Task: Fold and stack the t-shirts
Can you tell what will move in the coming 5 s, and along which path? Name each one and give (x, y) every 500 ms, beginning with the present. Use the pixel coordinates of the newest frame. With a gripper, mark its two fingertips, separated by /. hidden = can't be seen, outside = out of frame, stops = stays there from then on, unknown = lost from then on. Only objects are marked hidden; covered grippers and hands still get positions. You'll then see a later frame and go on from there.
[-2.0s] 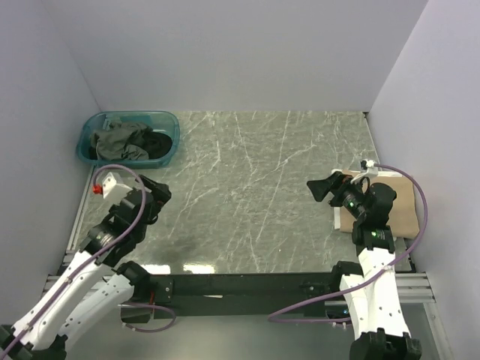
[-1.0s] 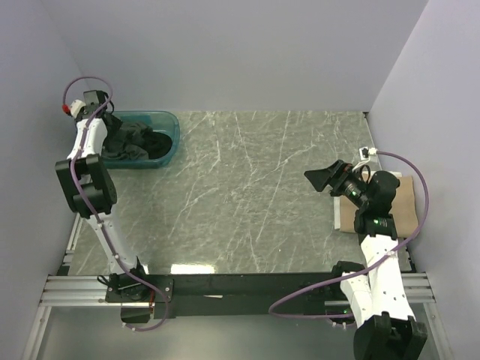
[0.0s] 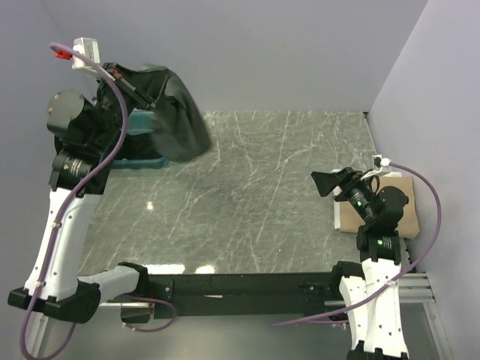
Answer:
dark grey t-shirt: (178, 118) (245, 196) (242, 207) (240, 209) (239, 203) (235, 194) (232, 191) (231, 190) (232, 189) (243, 183) (242, 187)
robot's left gripper: (167, 69)/(167, 69) (199, 133)/(219, 129) (190, 197)/(211, 190) (200, 238)/(221, 231) (202, 216)/(223, 207) (178, 196)/(199, 184) (182, 229)/(205, 219) (198, 239)/(202, 237) (193, 231)/(193, 231) (182, 194)/(182, 194) (142, 158)/(142, 158)
robot's right gripper: (314, 171)/(331, 173) (316, 172)/(333, 177) (307, 186)/(325, 193) (262, 233)/(283, 230) (266, 226)/(287, 230) (290, 179)/(309, 188) (303, 196)/(324, 205) (302, 216)/(322, 227) (304, 221)/(313, 226) (317, 189)/(317, 189) (343, 162)/(343, 162)

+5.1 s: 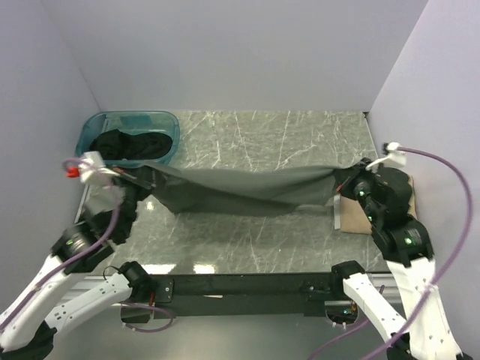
dark grey t-shirt: (240, 190) (253, 201) (253, 201) (253, 201) (253, 201) (253, 190) (254, 162) (242, 164) (248, 123) (258, 108) (253, 171)
robot's left gripper: (153, 164)/(153, 164) (168, 190)/(168, 190) (172, 188)/(172, 188) (171, 190)/(171, 190) (169, 188)/(169, 188) (161, 167)/(161, 167) (107, 116)/(107, 116) (131, 73)/(131, 73) (170, 30)/(170, 30) (178, 128)/(178, 128) (162, 213)/(182, 198)
robot's right gripper: (335, 170)/(335, 170) (298, 183)/(299, 183) (294, 186)/(303, 189) (293, 203)/(299, 205) (297, 199)/(297, 199) (313, 171)/(313, 171) (379, 132)/(379, 132) (363, 108)/(363, 108) (359, 59)/(359, 59) (332, 142)/(332, 142) (317, 203)/(334, 213)

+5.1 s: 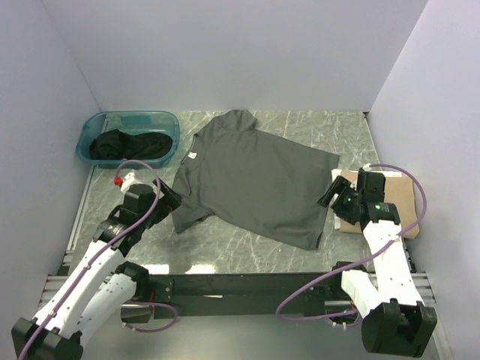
robot's left gripper: (161, 212)/(180, 197) (166, 218)/(186, 203) (176, 224)/(184, 218) (182, 218)/(182, 218) (185, 211)/(185, 211) (185, 204)/(185, 204) (184, 203)/(184, 203) (182, 215)/(182, 215) (168, 233)/(181, 218) (167, 231)/(184, 213) (175, 233)/(193, 217)
robot's right gripper: (319, 202)/(336, 213) (304, 204)/(323, 212) (290, 219)/(309, 225) (253, 230)/(271, 227) (196, 229)/(208, 225) (197, 221)/(205, 220) (203, 219)/(203, 219) (210, 236)/(210, 236) (222, 252)/(236, 247) (225, 239)/(239, 235) (229, 236)/(239, 231)

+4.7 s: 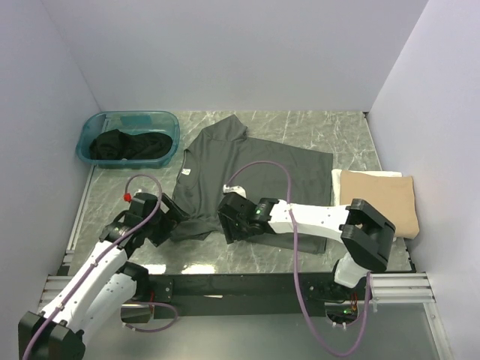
robot's left gripper: (171, 234)/(189, 216) (177, 233)/(195, 217) (191, 238)/(212, 227) (209, 235)/(220, 232) (211, 232)/(217, 231) (213, 236)/(213, 236) (221, 245)/(221, 245) (210, 262)/(236, 266) (190, 226)/(214, 217) (190, 226)/(209, 216) (182, 224)/(194, 217)
robot's right gripper: (227, 239)/(241, 234) (231, 227)/(238, 224) (227, 218)/(235, 216) (226, 221)/(233, 220) (227, 222)/(234, 220) (227, 222)/(235, 220) (229, 224)/(236, 223) (236, 229)/(245, 227) (226, 248)/(237, 243) (223, 257)/(231, 253) (221, 254)/(225, 253)

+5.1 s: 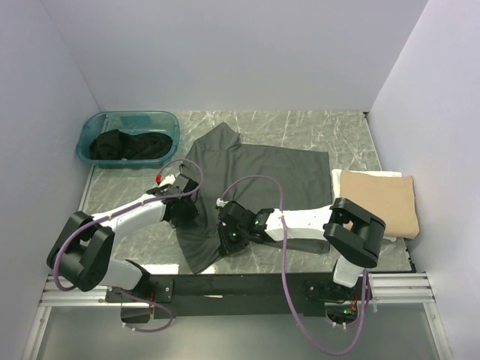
robot's left gripper: (181, 223)/(194, 216) (185, 215)/(185, 215) (177, 209)/(177, 209) (172, 212)/(172, 212) (163, 216)/(183, 200) (169, 241)/(190, 225) (175, 261)/(198, 248) (184, 273)/(194, 268) (188, 266)/(188, 266) (171, 236)/(171, 236) (166, 232)/(166, 232)
robot's right gripper: (222, 254)/(224, 254) (223, 254)/(223, 254) (226, 256)/(226, 256) (229, 263)/(229, 263) (227, 261)/(237, 257) (258, 234)/(275, 234) (283, 225)/(305, 232) (299, 222)/(320, 234) (301, 222)/(321, 236) (303, 235)/(322, 250) (304, 246)/(318, 260)

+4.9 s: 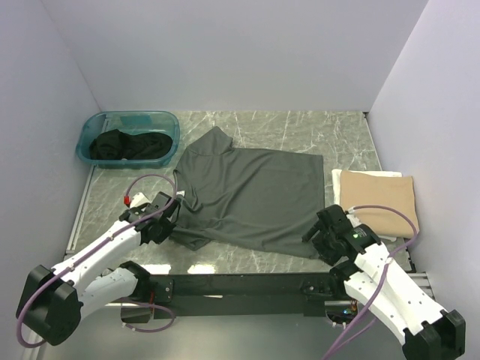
dark grey t-shirt: (245, 196) (243, 197) (242, 197) (241, 197) (241, 197) (241, 197) (240, 186) (236, 187) (230, 190) (231, 196) (234, 204)
robot's left gripper: (167, 233)/(167, 233) (161, 227)/(161, 227) (158, 222)/(158, 222) (161, 224)/(161, 224) (162, 225)/(162, 225) (163, 225)/(163, 225) (170, 205)/(170, 205) (148, 135)/(148, 135) (71, 110)/(71, 110) (154, 87)/(154, 87) (206, 142)/(206, 142)
robot's right gripper: (304, 242)/(319, 257) (303, 252)/(315, 265) (300, 262)/(310, 271) (297, 267)/(306, 274) (297, 267)/(304, 272) (301, 265)/(301, 265) (304, 217)/(304, 217) (345, 162)/(345, 162) (409, 154)/(409, 154) (359, 152)/(359, 152) (315, 169)/(315, 169)

